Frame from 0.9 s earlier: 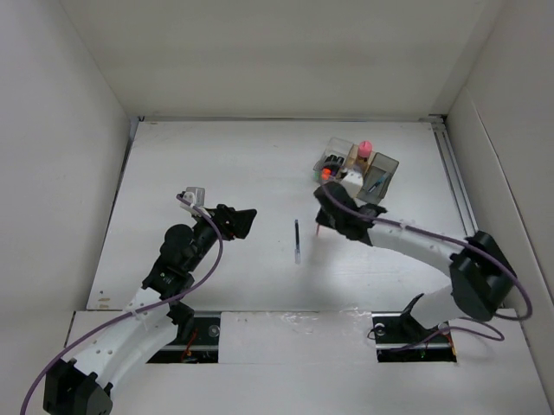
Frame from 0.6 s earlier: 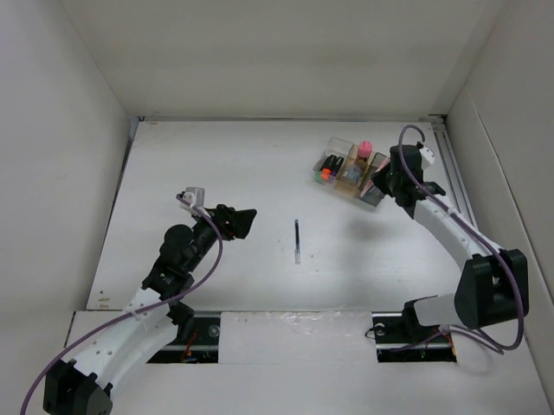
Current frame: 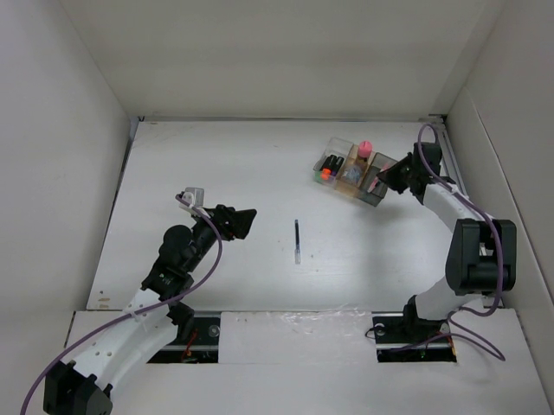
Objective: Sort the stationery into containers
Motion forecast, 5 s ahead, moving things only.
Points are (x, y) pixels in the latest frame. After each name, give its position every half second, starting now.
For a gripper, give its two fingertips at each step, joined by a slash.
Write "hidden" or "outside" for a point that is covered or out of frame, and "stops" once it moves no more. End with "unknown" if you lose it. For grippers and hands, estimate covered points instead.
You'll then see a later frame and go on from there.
dark blue pen with clear cap: (297, 241) (297, 241) (297, 241) (297, 241) (299, 236) (301, 225) (307, 211) (372, 172) (379, 176) (380, 176) (378, 180)
right gripper: (377, 176)/(380, 173) (379, 179)/(377, 174) (375, 180)/(373, 173) (336, 203)/(332, 197) (302, 236)/(305, 235) (299, 233)/(303, 233) (305, 215)/(309, 213) (371, 173)/(374, 170) (378, 177)/(380, 173) (379, 177)/(381, 173) (383, 179)/(375, 167)

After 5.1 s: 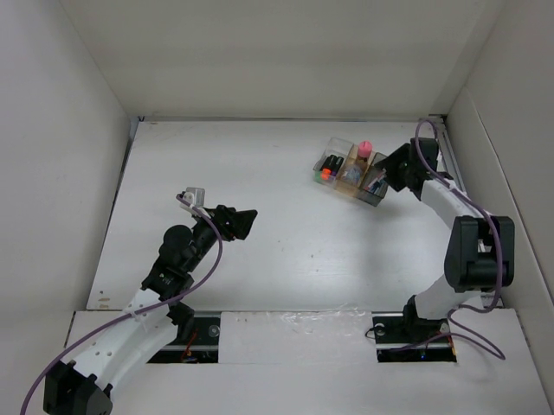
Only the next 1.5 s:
left gripper: (258, 211)/(253, 210) (261, 213)/(241, 212) stops
right gripper: (383, 180)/(374, 166) (368, 163)/(352, 144) (331, 205)/(300, 191) (310, 251)/(274, 243)

